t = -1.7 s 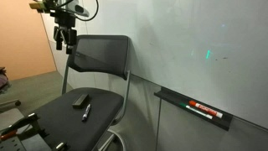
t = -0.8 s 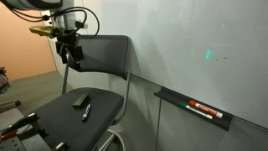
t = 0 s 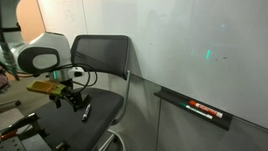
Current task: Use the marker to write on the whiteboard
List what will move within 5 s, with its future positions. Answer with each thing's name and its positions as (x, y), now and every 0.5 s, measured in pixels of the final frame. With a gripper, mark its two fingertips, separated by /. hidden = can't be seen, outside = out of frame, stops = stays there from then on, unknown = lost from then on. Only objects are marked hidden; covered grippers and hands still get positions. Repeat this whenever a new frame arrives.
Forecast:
purple-capped marker: (86, 113) (84, 113) (81, 113) (80, 112) (84, 112) (87, 113) (89, 112) (97, 109) (108, 100) (116, 84) (124, 71)
gripper: (75, 111)/(59, 108) (83, 118)/(67, 117) (88, 117)/(72, 119) (92, 110)/(77, 114) (93, 112)/(81, 115) (93, 113)/(88, 114) (91, 116)/(87, 116) (99, 110)/(96, 110) (111, 105)/(108, 105) (120, 86)/(118, 86) (125, 73)/(122, 73)

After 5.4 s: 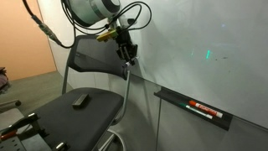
purple-capped marker: (131, 62) (139, 53) (142, 51) (145, 52) (147, 46) (151, 51) (156, 57) (158, 55) (160, 51) (159, 52) (144, 72)
gripper: (134, 65)/(131, 65) (142, 55)/(139, 56) (146, 54)/(143, 55) (149, 55)/(146, 55) (152, 48)/(149, 49) (158, 56)/(155, 57) (161, 62)/(157, 62) (161, 62)/(158, 63) (164, 59)/(161, 60) (168, 49)/(165, 50) (147, 83)/(144, 83)

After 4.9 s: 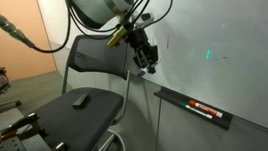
purple-capped marker: (149, 68) (131, 81) (129, 71) (131, 63) (136, 63) (141, 65) (147, 69) (156, 71) (161, 72) (151, 73) (123, 78)
gripper: (155, 73)/(152, 74) (134, 88)/(132, 88) (131, 75)/(129, 75) (136, 66)/(134, 66) (142, 64)/(139, 65) (147, 67)/(145, 67) (151, 73)/(149, 73) (162, 74)/(160, 74) (169, 74)/(167, 74) (163, 75)/(161, 76) (128, 81)/(126, 82)

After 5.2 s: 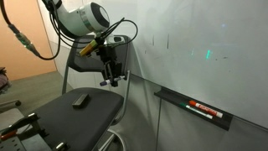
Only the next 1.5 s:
purple-capped marker: (112, 81) (88, 107) (80, 114) (74, 119)
gripper: (117, 87)/(115, 88) (94, 113)/(92, 112) (73, 118)/(71, 117) (76, 117)/(70, 113)

